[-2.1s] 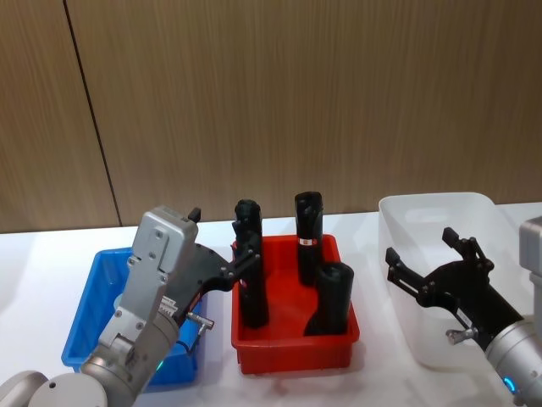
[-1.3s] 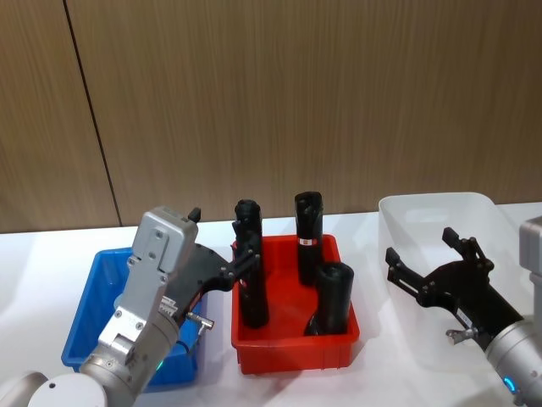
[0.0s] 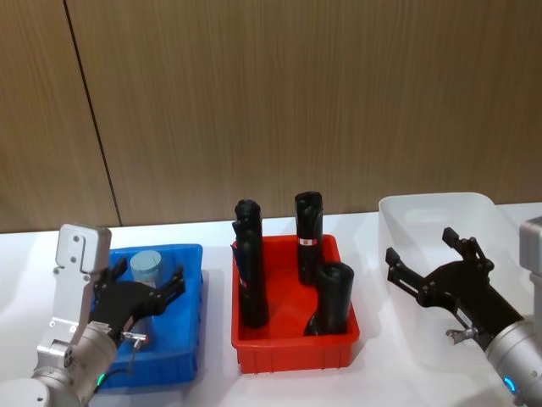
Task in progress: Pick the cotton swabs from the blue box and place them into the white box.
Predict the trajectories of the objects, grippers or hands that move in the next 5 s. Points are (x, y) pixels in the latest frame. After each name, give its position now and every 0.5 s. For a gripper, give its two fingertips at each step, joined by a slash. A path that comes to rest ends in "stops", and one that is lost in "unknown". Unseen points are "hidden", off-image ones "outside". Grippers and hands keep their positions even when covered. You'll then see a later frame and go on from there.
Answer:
cotton swab jar with blue lid: (135, 320) (135, 320) (135, 320) (135, 320) (135, 320) (135, 320) (138, 319) (137, 310) (147, 281) (170, 261) (201, 255)
robot's left gripper: (124, 266)/(176, 275) (108, 281)/(161, 286) (95, 290)/(148, 292) (95, 299)/(146, 300) (101, 299)/(151, 301) (109, 301)/(157, 303) (119, 303)/(159, 305) (122, 297)/(154, 299) (129, 267)/(161, 272) (152, 240)/(183, 250) (186, 231)/(214, 245)

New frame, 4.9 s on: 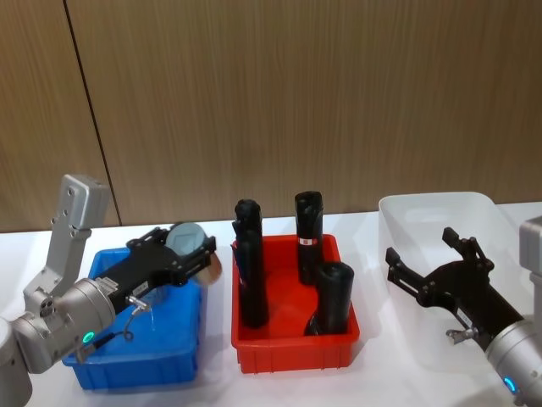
cotton swab jar with blue lid: (194, 254) (229, 261) (252, 280) (252, 283) stops
robot's left gripper: (179, 232)/(208, 246) (215, 235)/(239, 253) (243, 251)/(263, 273) (245, 255)/(265, 278) stops
robot's right gripper: (389, 251)/(444, 231) (389, 250)/(444, 231) (389, 250)/(444, 231) (389, 250)/(444, 231) (377, 257)/(430, 231) (351, 281)/(396, 243) (322, 308)/(358, 260) (287, 321)/(313, 267) (263, 315)/(288, 261) (249, 317)/(273, 263) (240, 319)/(263, 266)

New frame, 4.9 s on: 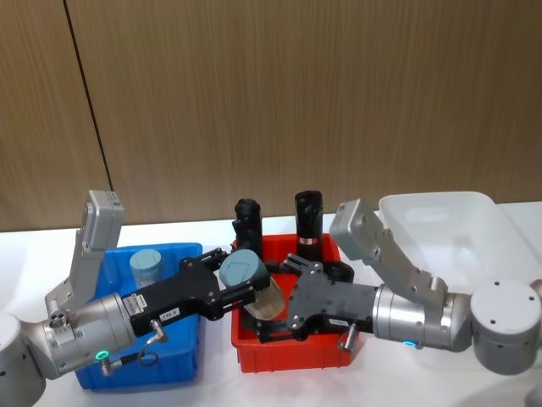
cotton swab jar with blue lid: (252, 285) (252, 285) (252, 287) (252, 288) (261, 283) (301, 257) (367, 215) (415, 203) (439, 218) (431, 254) (427, 269)
robot's right gripper: (241, 319)/(264, 266) (239, 319)/(262, 266) (244, 310)/(258, 276) (244, 316)/(258, 281) (248, 314)/(263, 279) (288, 284)/(305, 253) (354, 239)/(376, 213) (400, 223)/(424, 202) (424, 235)/(448, 217) (431, 242)/(465, 219) (429, 242)/(468, 217)

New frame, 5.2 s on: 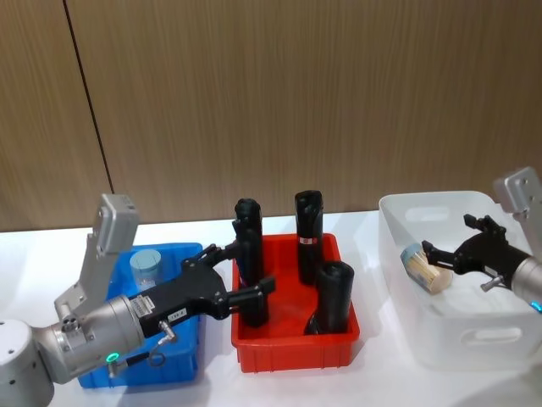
robot's left gripper: (237, 251)/(271, 283) (232, 246)/(272, 277) (224, 238)/(269, 268) (212, 228)/(262, 256) (198, 218)/(252, 243) stops
robot's right gripper: (424, 243)/(463, 218) (408, 246)/(451, 221) (396, 249)/(443, 225) (390, 250)/(442, 229) (389, 250)/(444, 231) (389, 250)/(444, 231) (386, 253)/(440, 233) (367, 272)/(414, 249) (341, 290)/(382, 264) (329, 293)/(366, 268) (328, 290)/(365, 266)

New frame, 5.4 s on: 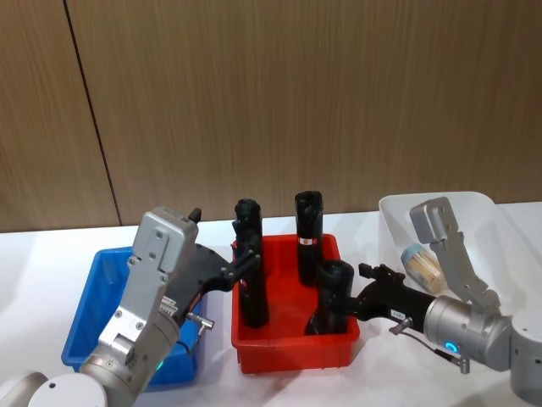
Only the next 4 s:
black trash bag roll: (332, 302) (332, 300) (329, 294) (344, 244) (390, 228) (437, 212) (462, 226) (466, 271) (472, 263)
robot's right gripper: (322, 291)/(359, 267) (320, 285)/(345, 268) (321, 271)/(336, 261) (343, 214)/(357, 206) (398, 160)/(415, 153) (444, 162)/(461, 155) (460, 199)/(476, 193) (461, 220)/(487, 210) (452, 224)/(497, 208)

